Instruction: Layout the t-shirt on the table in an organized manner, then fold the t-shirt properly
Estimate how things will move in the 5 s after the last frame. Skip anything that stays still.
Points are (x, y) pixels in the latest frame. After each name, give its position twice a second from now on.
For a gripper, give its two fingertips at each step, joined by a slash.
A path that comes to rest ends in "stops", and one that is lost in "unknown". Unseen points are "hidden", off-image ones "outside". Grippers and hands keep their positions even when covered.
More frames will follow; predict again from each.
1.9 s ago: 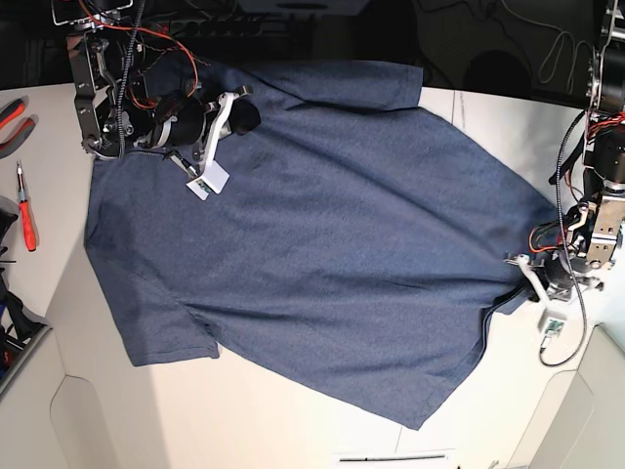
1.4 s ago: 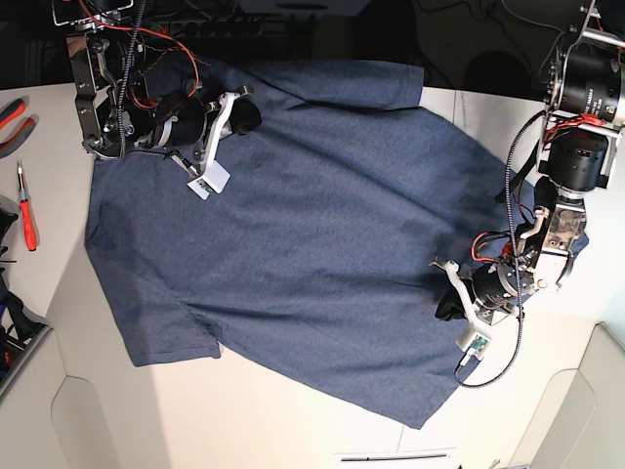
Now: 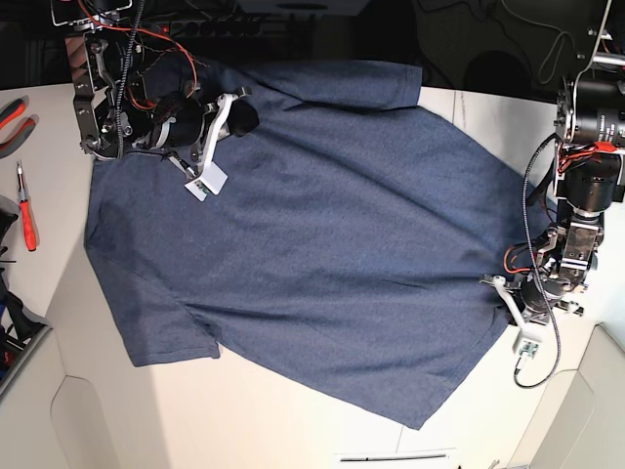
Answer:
blue t-shirt: (308, 225) (308, 225) (308, 225) (309, 225) (310, 225) (311, 228) (318, 239) (330, 254) (337, 253) stops
robot's left gripper: (500, 315)/(499, 315) (574, 307)/(573, 306) (525, 336)/(524, 336) (437, 336)/(436, 336) (447, 337)/(446, 337) (459, 300)/(458, 300) (476, 302)/(475, 301) (494, 296)/(493, 296) (503, 292)/(502, 291) (524, 332)/(523, 332) (512, 339)/(491, 331)
robot's right gripper: (241, 120)/(241, 120) (241, 129)/(241, 129) (169, 244)/(168, 245) (120, 207)/(120, 206) (115, 193)/(115, 193) (130, 179)/(130, 179) (149, 267)/(149, 267) (78, 333)/(78, 333) (151, 303)/(151, 303) (124, 269)/(124, 269) (121, 142)/(107, 138)

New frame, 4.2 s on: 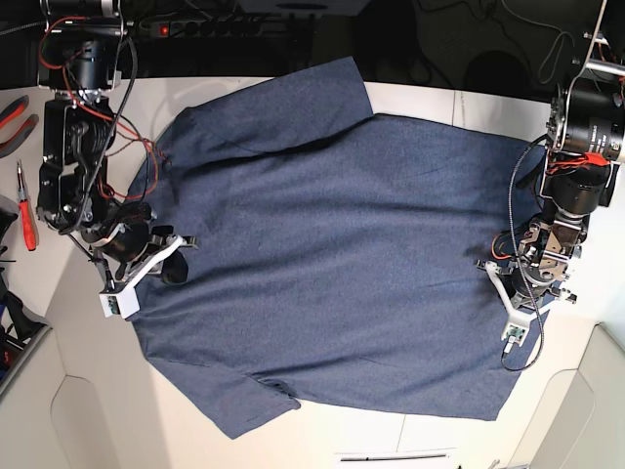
robot's left gripper: (503, 296)/(502, 295) (523, 354)/(522, 353) (512, 328)/(491, 320) (510, 328)/(490, 320) (506, 328)/(485, 320) (506, 327)/(486, 320) (506, 327)/(486, 320) (507, 328)/(487, 320) (578, 313)/(558, 315) outside (613, 157)/(604, 168)
robot's right gripper: (178, 280)/(177, 280) (100, 220)/(100, 220) (152, 112)/(140, 107) (185, 129)/(174, 122) (177, 127)/(168, 120) (203, 123)/(196, 115) (218, 116)/(210, 110) (240, 116)/(229, 111) (238, 108)/(238, 108) stops

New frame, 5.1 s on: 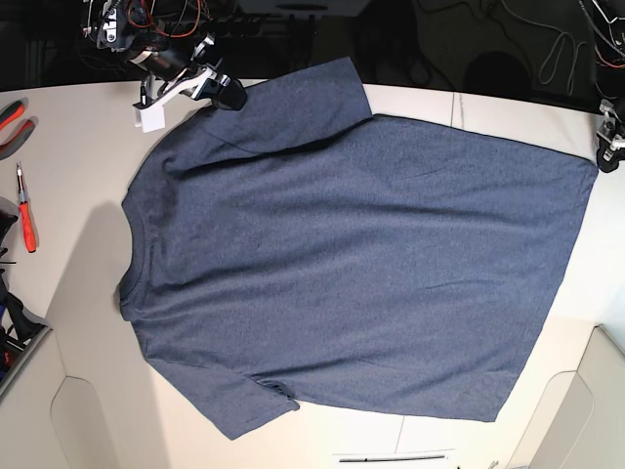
blue t-shirt: (338, 253) (337, 253) (337, 253) (338, 249) (339, 243) (339, 240) (339, 242) (331, 272) (329, 284) (329, 289) (328, 293)
robot's left gripper: (607, 158)/(598, 170) (588, 173)/(575, 188) (566, 177)/(565, 178) (578, 174)/(578, 176) (578, 153)/(577, 154) (578, 153)/(577, 154) (580, 167)/(580, 168) (574, 226)/(574, 227) (555, 246)/(554, 247) (560, 263)/(558, 264) (569, 257)/(568, 257)
robot's right gripper: (238, 108)/(237, 108) (236, 108)/(235, 108) (236, 108)/(236, 108) (225, 112)/(224, 112) (214, 112)/(214, 111) (189, 110)/(189, 109) (175, 116)/(175, 116) (181, 200)/(180, 200) (177, 238)/(177, 238) (173, 262)/(173, 262) (161, 260)/(161, 260)

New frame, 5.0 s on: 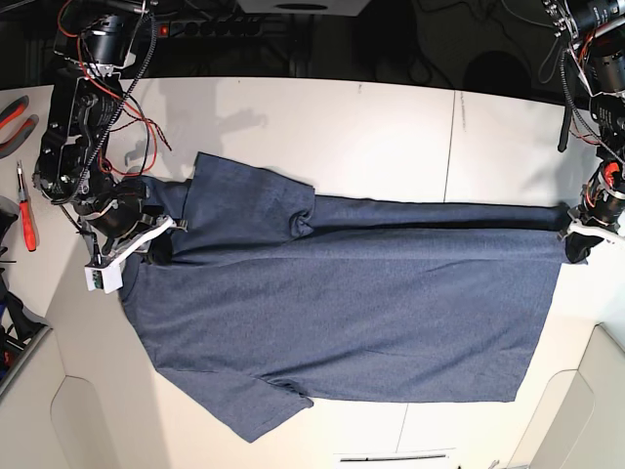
robot's left gripper: (569, 257)/(568, 257) (575, 253)/(562, 260) (568, 257)/(555, 262) (556, 259)/(544, 264) (554, 259)/(542, 264) (553, 257)/(540, 262) (552, 257)/(540, 263) (552, 256)/(539, 262) (539, 262)/(527, 267) (521, 255)/(520, 255) (524, 249)/(523, 249)
robot's right gripper: (161, 260)/(161, 260) (172, 272)/(151, 268) (177, 228)/(156, 230) (174, 160)/(163, 151) (215, 177)/(204, 170) (217, 182)/(216, 181) (215, 327)/(214, 327) (266, 344)/(239, 346) (179, 294)/(179, 294) (135, 247)/(135, 247) (132, 217)/(132, 217)

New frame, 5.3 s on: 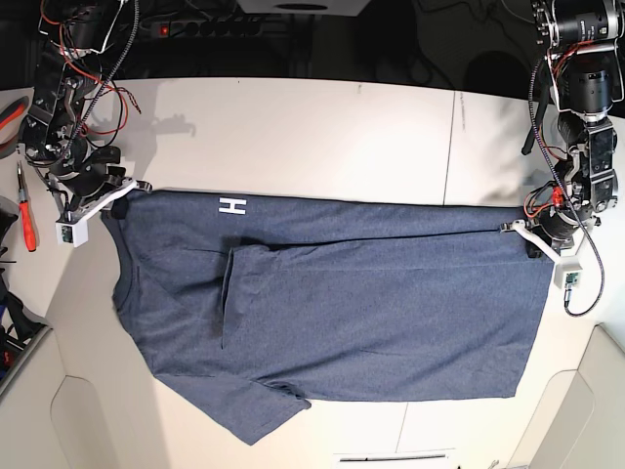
blue t-shirt: (323, 298) (325, 274) (326, 250) (327, 227) stops
robot's left gripper: (524, 249)/(523, 249) (516, 219)/(516, 219) (518, 174)/(517, 174) (542, 151)/(541, 151) (537, 155)/(537, 155) (556, 202)/(544, 201) (556, 203)/(544, 202) (562, 214)/(549, 213) (566, 315)/(552, 321) (566, 275)/(553, 281) (537, 290)/(524, 297)
robot's right gripper: (122, 210)/(122, 210) (115, 177)/(114, 177) (110, 130)/(110, 130) (111, 125)/(111, 125) (109, 129)/(109, 129) (83, 276)/(63, 274) (137, 323)/(115, 314) (145, 305)/(144, 305) (148, 312)/(147, 311) stops

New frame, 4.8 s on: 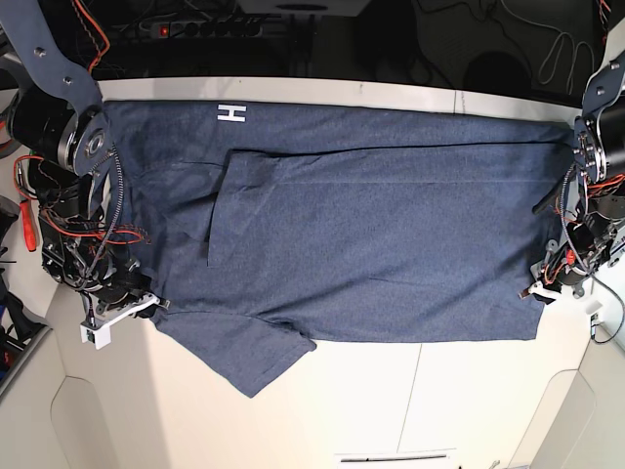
blue t-shirt: (325, 227) (325, 227) (332, 234) (332, 213) (333, 196) (335, 191) stops
robot's left gripper: (546, 286)/(533, 293) (531, 296)/(530, 297) (537, 311)/(537, 312) (555, 270)/(555, 270) (571, 232)/(570, 233) (563, 221)/(563, 221) (575, 245)/(572, 252) (558, 230)/(550, 242) stops
robot's right gripper: (150, 312)/(148, 312) (151, 313)/(149, 312) (147, 329)/(147, 329) (133, 283)/(132, 283) (134, 230)/(133, 230) (132, 225)/(130, 225) (152, 269)/(140, 267) (212, 319)/(199, 319) (211, 294)/(198, 294) (215, 293)/(215, 293) (224, 256)/(223, 256)

